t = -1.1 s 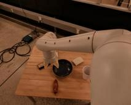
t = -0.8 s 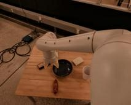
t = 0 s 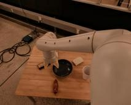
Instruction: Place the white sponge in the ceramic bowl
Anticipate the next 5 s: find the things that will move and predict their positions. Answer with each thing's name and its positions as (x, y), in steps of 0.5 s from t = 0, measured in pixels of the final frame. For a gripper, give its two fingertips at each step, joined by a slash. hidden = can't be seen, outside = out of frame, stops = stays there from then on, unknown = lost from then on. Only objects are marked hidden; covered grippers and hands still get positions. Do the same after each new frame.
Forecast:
robot's right gripper: (46, 69)/(59, 68) (46, 69)/(59, 68) (46, 69)/(59, 68) (46, 69)/(59, 68) (51, 66)/(62, 65) (60, 61)/(71, 63) (69, 58)/(78, 60) (72, 57)/(81, 60) (73, 59)/(82, 62) (74, 60)/(82, 63) (78, 60)/(79, 61)

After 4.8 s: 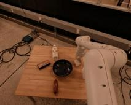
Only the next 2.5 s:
white sponge: (78, 62) (76, 57) (66, 58) (61, 62) (60, 65) (61, 66)
robot's right gripper: (76, 61)/(81, 63) (76, 58)/(77, 59) (66, 58)/(67, 58) (61, 61)/(61, 61) (57, 64)/(63, 65) (55, 64)/(67, 66)

